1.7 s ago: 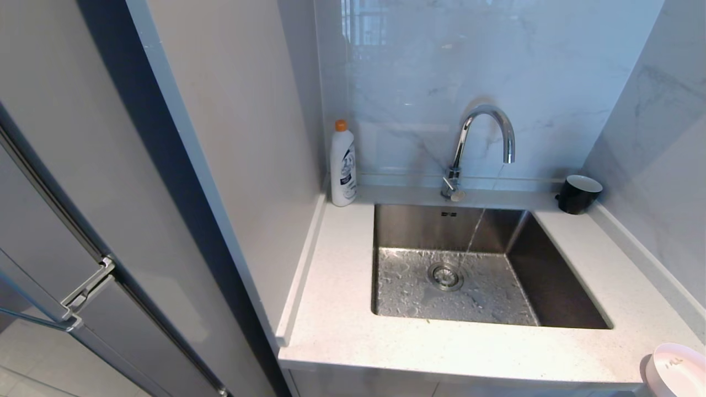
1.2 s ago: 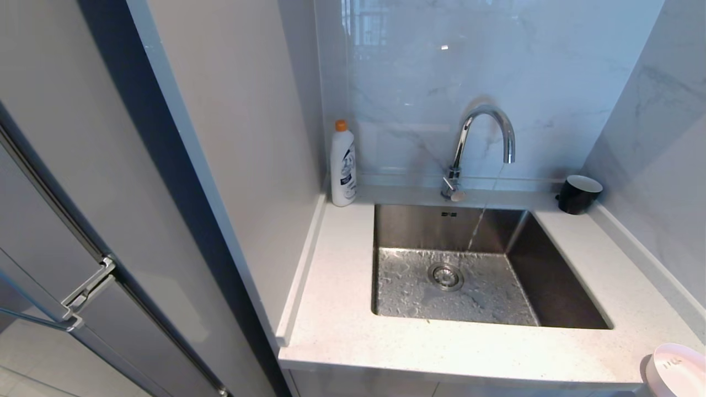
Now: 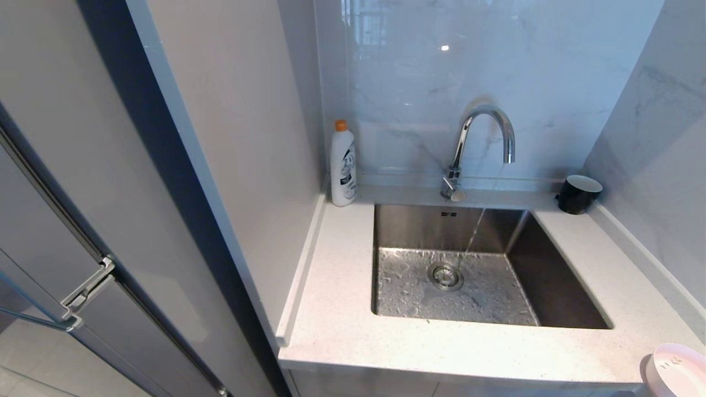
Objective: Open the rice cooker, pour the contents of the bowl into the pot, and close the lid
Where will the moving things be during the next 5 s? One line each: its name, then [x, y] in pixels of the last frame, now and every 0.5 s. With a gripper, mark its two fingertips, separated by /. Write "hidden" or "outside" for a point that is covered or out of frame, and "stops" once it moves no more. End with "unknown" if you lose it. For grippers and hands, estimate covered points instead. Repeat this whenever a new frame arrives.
pink bowl: [683, 378] [683, 378] [683, 378] [683, 378] [683, 378] [683, 378] [683, 378] [683, 378] [683, 378] [683, 378] [670, 361]

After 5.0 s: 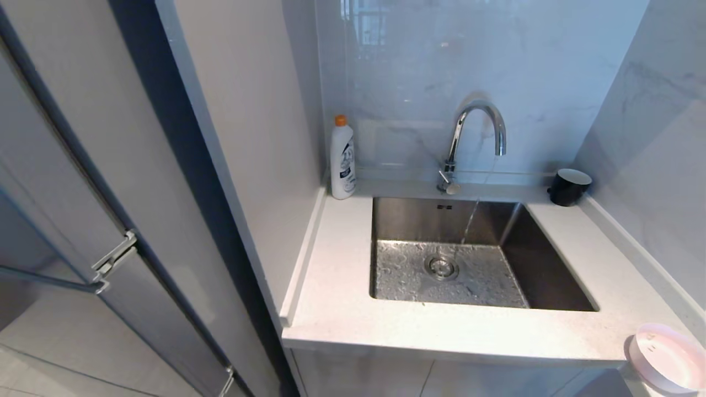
pink bowl: [670, 361] [654, 339] [677, 333] [699, 325] [703, 325] [649, 298] [532, 256] [412, 237] [313, 240] [300, 241] [299, 241]
chrome faucet handle: [447, 183] [443, 176] [464, 174] [489, 173] [501, 174] [449, 167] [352, 166] [241, 177] [115, 209] [97, 213] [96, 213]

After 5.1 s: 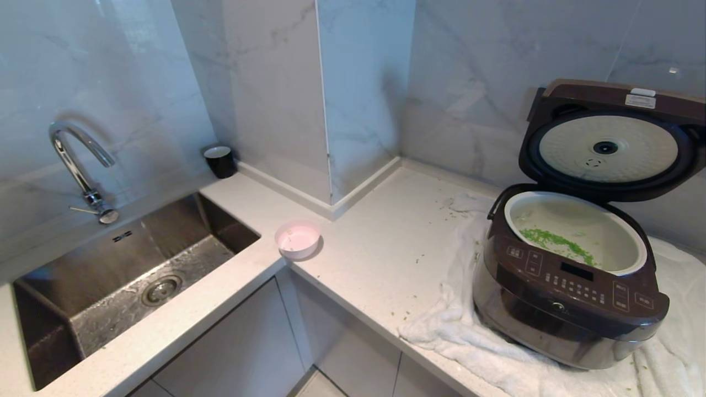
pink bowl: [299, 241] [320, 243] [340, 243] [339, 257] [339, 272] stops
chrome faucet handle: [96, 213] [114, 213] [132, 215] [119, 227] [106, 239] stops
robot's left gripper: outside outside outside outside outside outside [17, 303]/[20, 303] [52, 243]/[54, 242] [59, 259]/[61, 259] [78, 251]/[79, 250] [81, 246]/[83, 246]

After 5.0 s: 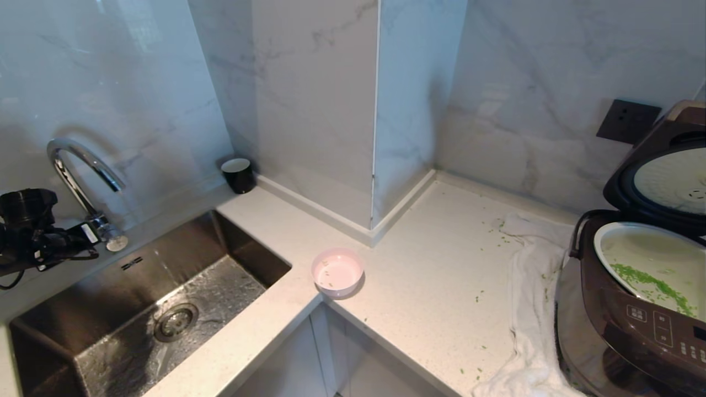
robot's left gripper: [81, 246]/[83, 246] [81, 240]/[82, 239] [78, 240]/[80, 239] [88, 253]/[90, 252] [90, 270]/[92, 269] [95, 283]/[96, 283] [59, 308]/[61, 308] outside outside outside outside

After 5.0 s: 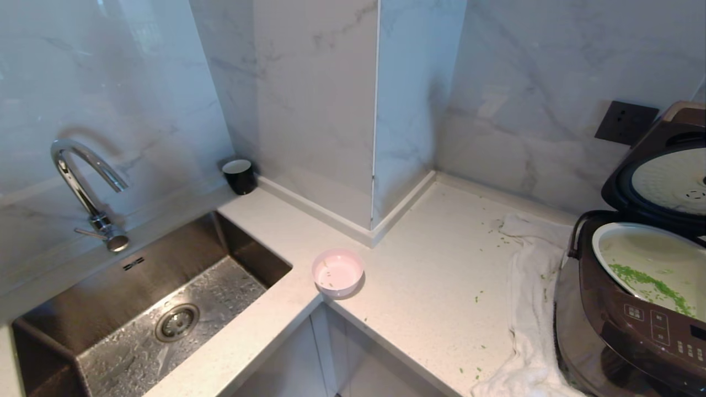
robot's right gripper: outside outside [586, 238]/[586, 237] [421, 219]/[422, 218] [367, 222]/[368, 222] [342, 257]/[360, 255] [347, 261]/[378, 257] [343, 266]/[380, 260] [343, 276]/[377, 269] [360, 272]/[361, 272] [364, 267]/[365, 267]

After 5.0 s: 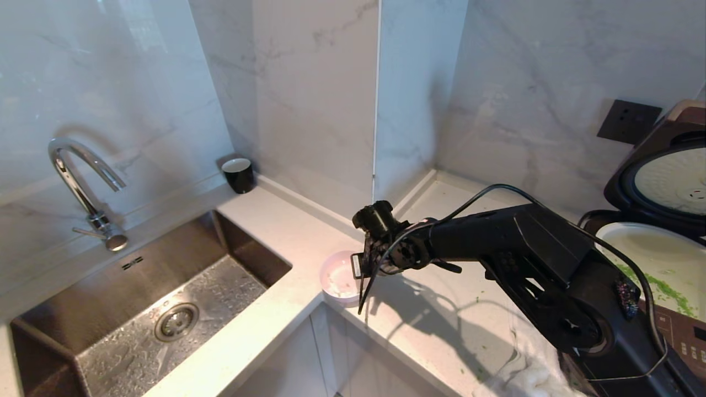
pink bowl: [346, 276] [353, 269] [364, 265] [380, 266] [402, 268] [442, 264] [492, 255] [540, 255] [600, 253] [662, 251] [686, 257]
robot's right gripper: [364, 267]/[365, 267] [372, 257]/[373, 257] [380, 256]/[381, 256] [398, 260]/[399, 260] [420, 260]/[421, 260] [456, 261]/[457, 261] [508, 252]/[510, 252] [551, 254]/[553, 254] [610, 251]/[612, 252] [690, 255]/[691, 256] outside

